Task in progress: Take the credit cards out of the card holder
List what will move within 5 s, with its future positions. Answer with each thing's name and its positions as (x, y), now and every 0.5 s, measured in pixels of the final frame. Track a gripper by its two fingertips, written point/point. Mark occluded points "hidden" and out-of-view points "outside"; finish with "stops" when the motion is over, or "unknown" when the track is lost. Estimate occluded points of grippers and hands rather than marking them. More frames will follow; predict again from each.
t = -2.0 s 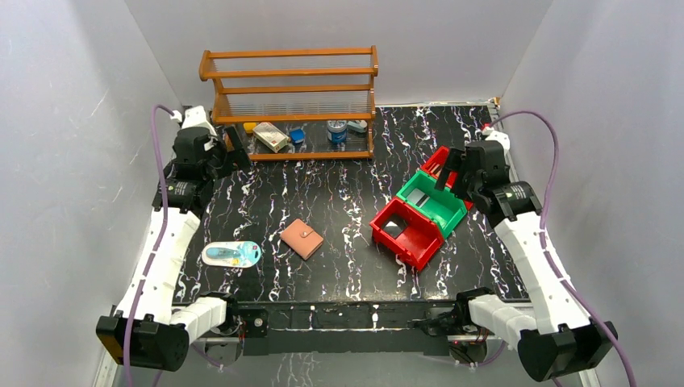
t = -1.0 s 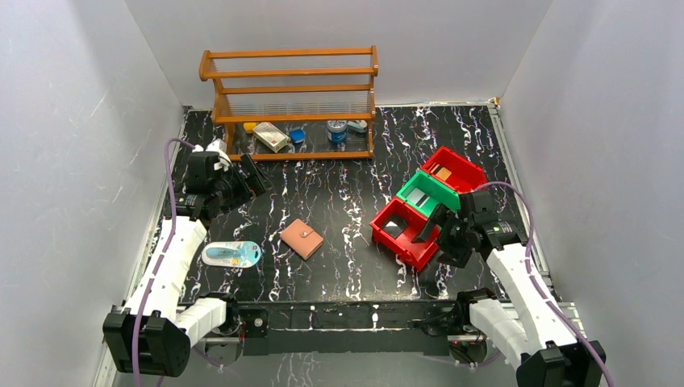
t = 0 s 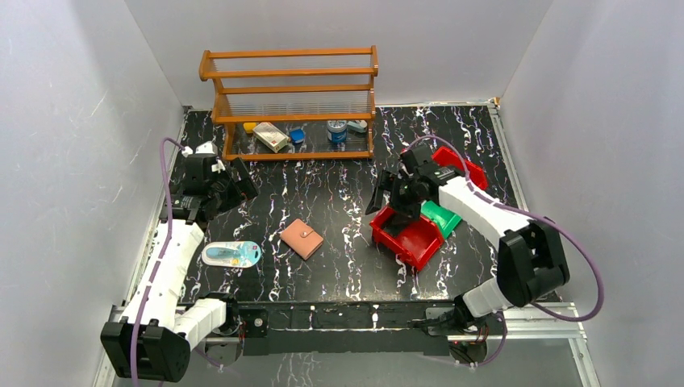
red and green bin set: (429, 208) (416, 205) (387, 196) (375, 192) (374, 193) (374, 193) (366, 193) stops
left gripper: (258, 195)/(242, 202) (255, 197)/(239, 204) (256, 198)/(240, 206) (259, 203)/(242, 212) (267, 207)/(250, 217) (273, 207)/(255, 218) (277, 208)/(259, 221) (282, 211)/(266, 222) (289, 221)/(277, 228) (291, 232)/(280, 236) (283, 229)/(271, 235)
right gripper: (367, 213)/(390, 230) (335, 212)/(369, 221) (307, 187)/(339, 197) (299, 179)/(330, 191) (333, 179)/(362, 188) (342, 188)/(370, 198) (331, 189)/(359, 199) (335, 192)/(362, 202) (347, 203)/(373, 213) (348, 217)/(373, 226) (334, 232)/(354, 234)

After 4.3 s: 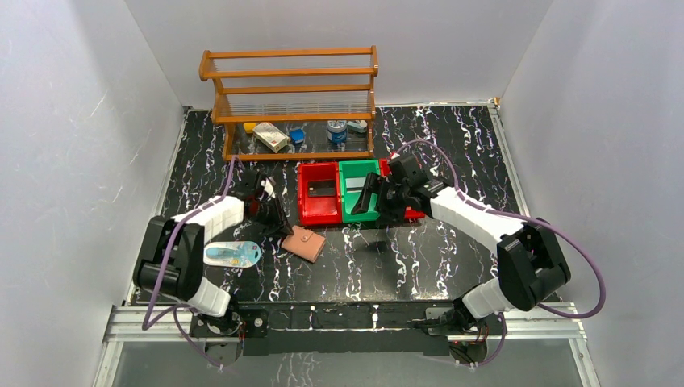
brown leather card holder: (303, 244) (306, 248) (309, 253) (314, 258) (335, 268) (341, 270) stops
left gripper: (293, 233)/(283, 236) (285, 230)/(274, 236) (278, 226)/(264, 235) (273, 224)/(257, 235) (293, 229)/(273, 238) (303, 236)/(281, 244) (305, 237)/(282, 245) (308, 242)/(286, 247) (315, 252)/(297, 255) (327, 262)/(315, 263) (336, 268)/(328, 266)
right gripper: (353, 213)/(378, 223) (338, 227)/(360, 232) (324, 242)/(341, 240) (313, 255)/(328, 249) (335, 264)/(354, 262) (340, 258)/(358, 257) (338, 260)/(353, 260) (337, 266)/(352, 265) (342, 269)/(355, 268) (346, 268)/(357, 269) (347, 268)/(358, 269)

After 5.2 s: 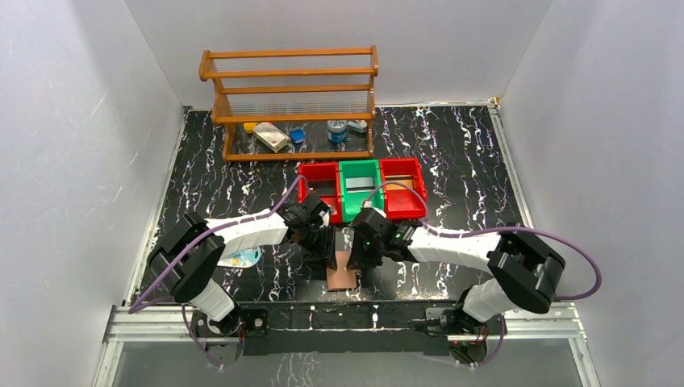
brown leather card holder: (341, 270) (341, 270) (341, 270) (341, 268) (342, 265) (342, 262) (329, 262) (316, 258) (324, 254) (329, 255) (332, 256)
left gripper: (336, 268)/(328, 266) (336, 268)/(328, 266) (336, 268)/(328, 266) (332, 260)/(321, 260) (328, 251)/(313, 252) (324, 242)/(305, 245) (304, 238)/(283, 245) (297, 238)/(276, 247) (297, 238)/(277, 247) (306, 243)/(286, 249) (318, 249)/(299, 253)
right gripper: (348, 268)/(358, 269) (365, 266)/(372, 268) (356, 266)/(364, 266) (354, 263)/(362, 264) (354, 259)/(361, 261) (353, 255)/(359, 258) (334, 253)/(342, 256) (322, 249)/(330, 251) (332, 245)/(339, 248) (342, 249)/(349, 252) (353, 254)/(359, 258)

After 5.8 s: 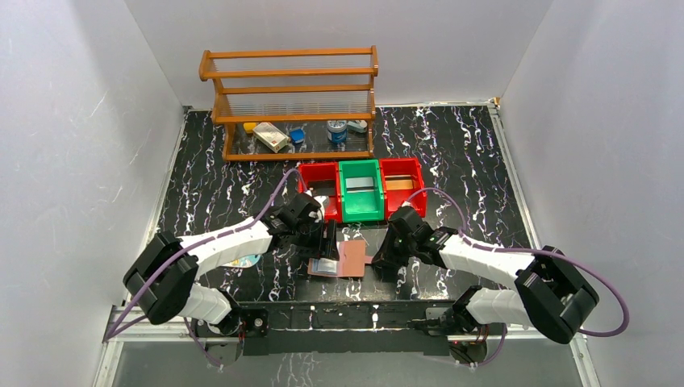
left gripper: (339, 260)/(320, 259) (338, 258)/(319, 257) (338, 259)/(319, 258) (339, 258)/(321, 257) (344, 255)/(327, 253) (351, 258)/(335, 255) (356, 266)/(338, 262) (353, 268)/(336, 265) (350, 270)/(334, 268) (342, 260)/(327, 260) (334, 258)/(321, 258)
right gripper: (371, 263)/(376, 267) (371, 263)/(376, 267) (371, 264)/(376, 268) (370, 264)/(376, 268) (369, 264)/(375, 268) (369, 260)/(374, 264) (369, 251)/(375, 256) (361, 252)/(369, 257) (354, 253)/(363, 258) (353, 261)/(362, 265) (348, 256)/(358, 261)

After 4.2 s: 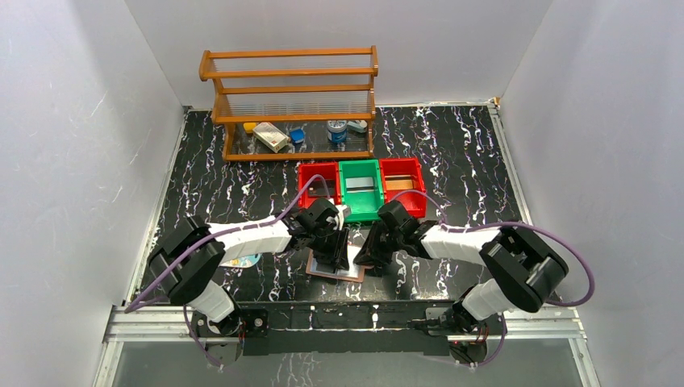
left gripper: (348, 269)/(332, 267) (338, 255)/(323, 256) (331, 260)/(320, 259) (331, 262)/(320, 260) (332, 261)/(320, 260) (329, 262)/(319, 261) (328, 264)/(318, 262) (327, 265)/(318, 262) (333, 262)/(322, 260) stops
right gripper: (354, 261)/(362, 265) (352, 260)/(360, 264) (345, 254)/(354, 259) (337, 256)/(347, 260) (337, 258)/(346, 261) (338, 257)/(347, 260) (338, 257)/(348, 260) (342, 257)/(351, 259) stops

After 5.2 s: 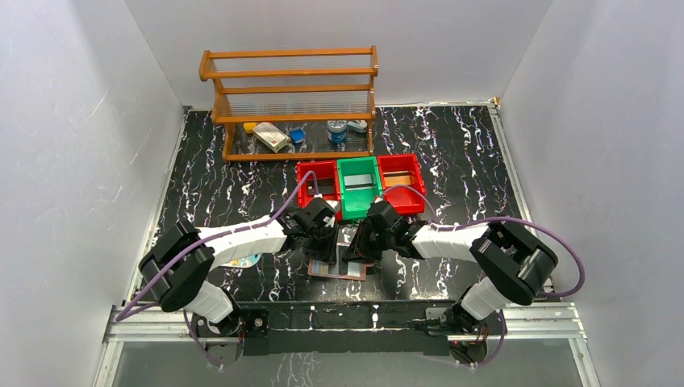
black credit card: (340, 259) (343, 259) (345, 260) (345, 260) (345, 260) (344, 260) (343, 260) (344, 259) (347, 255) (346, 245) (344, 235)
left gripper: (336, 263)/(326, 261) (336, 263)/(327, 261) (338, 262)/(328, 260) (348, 256)/(335, 255) (342, 261)/(332, 259) (339, 263)/(330, 260) (338, 262)/(330, 260) (338, 263)/(329, 260) (338, 261)/(329, 259) (337, 247)/(330, 248) (337, 233)/(331, 237)
right gripper: (343, 259)/(352, 262) (348, 259)/(356, 263) (353, 260)/(360, 264) (353, 260)/(360, 264) (351, 259)/(359, 264) (349, 258)/(357, 263) (348, 258)/(357, 263) (348, 256)/(356, 261) (351, 250)/(358, 256) (350, 240)/(356, 246) (348, 231)/(354, 236)

